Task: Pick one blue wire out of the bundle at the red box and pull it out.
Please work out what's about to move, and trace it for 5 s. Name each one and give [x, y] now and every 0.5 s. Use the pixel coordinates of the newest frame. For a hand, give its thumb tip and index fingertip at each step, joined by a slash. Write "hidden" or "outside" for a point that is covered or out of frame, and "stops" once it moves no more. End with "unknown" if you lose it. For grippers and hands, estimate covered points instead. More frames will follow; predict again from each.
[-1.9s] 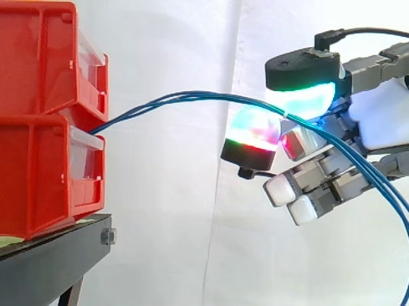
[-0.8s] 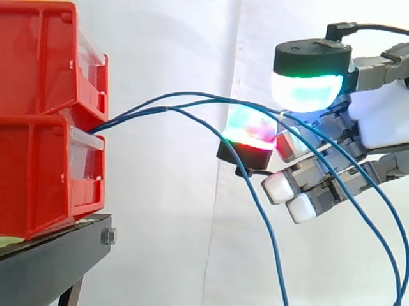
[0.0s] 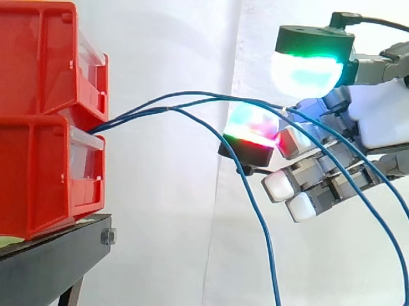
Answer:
blue wire with orange tag: [302, 115] [305, 106] [306, 101] [306, 96] [307, 92] [306, 87] [306, 86] [304, 87] [302, 84] [301, 77] [301, 70]
blue wire: [224, 142] [229, 133] [229, 133] [205, 156] [180, 179] [177, 190] [174, 193] stops
blue wire: [296, 126] [302, 110] [304, 105] [301, 106] [299, 107] [196, 186] [184, 185] stops
five-fingered robot hand: [294, 85]/[256, 111] [291, 91]/[258, 101] [291, 87]/[263, 98] [291, 82]/[264, 94] [290, 77]/[266, 90] [287, 72]/[266, 88] [292, 70]/[266, 87] [294, 73]/[266, 83] [295, 68]/[265, 79] [298, 54]/[263, 75] [302, 41]/[262, 72]

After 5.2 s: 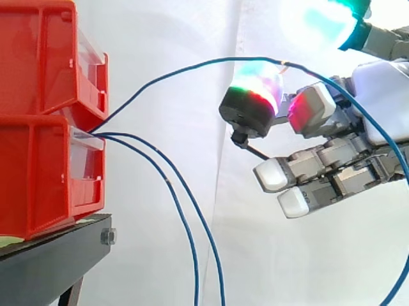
blue wire with orange tag: [300, 67] [304, 58] [308, 48] [313, 39] [315, 45] [315, 54] [319, 59] [328, 89] [341, 141] [356, 173] [357, 175]
five-fingered robot hand: [303, 35]/[261, 70] [305, 29]/[263, 63] [306, 23]/[266, 55] [307, 20]/[271, 48] [305, 25]/[273, 45] [304, 30]/[273, 44] [306, 39]/[274, 47] [323, 76]/[287, 74] [358, 134]/[312, 126] [378, 181]/[332, 170] [379, 183]/[333, 171]

